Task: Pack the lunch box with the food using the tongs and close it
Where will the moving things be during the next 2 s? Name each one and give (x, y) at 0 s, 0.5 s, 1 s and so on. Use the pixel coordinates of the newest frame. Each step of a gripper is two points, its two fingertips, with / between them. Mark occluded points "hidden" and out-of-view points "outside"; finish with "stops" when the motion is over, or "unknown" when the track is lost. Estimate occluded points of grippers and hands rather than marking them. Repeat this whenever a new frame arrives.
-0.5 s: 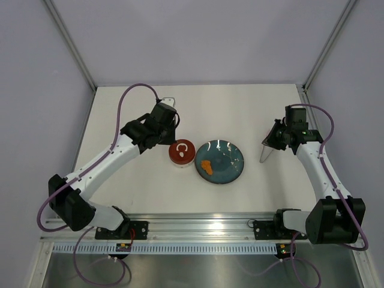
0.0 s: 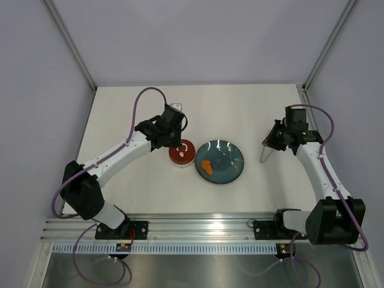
robot's left gripper: (177, 143)/(177, 143) (174, 151)/(174, 151) (168, 136)/(169, 136) (161, 137)/(173, 138) (152, 144)/(167, 143)
robot's right gripper: (263, 143)/(264, 143) (263, 143)/(264, 144) (260, 140)/(270, 146) (259, 142)/(274, 149) (244, 142)/(265, 147)

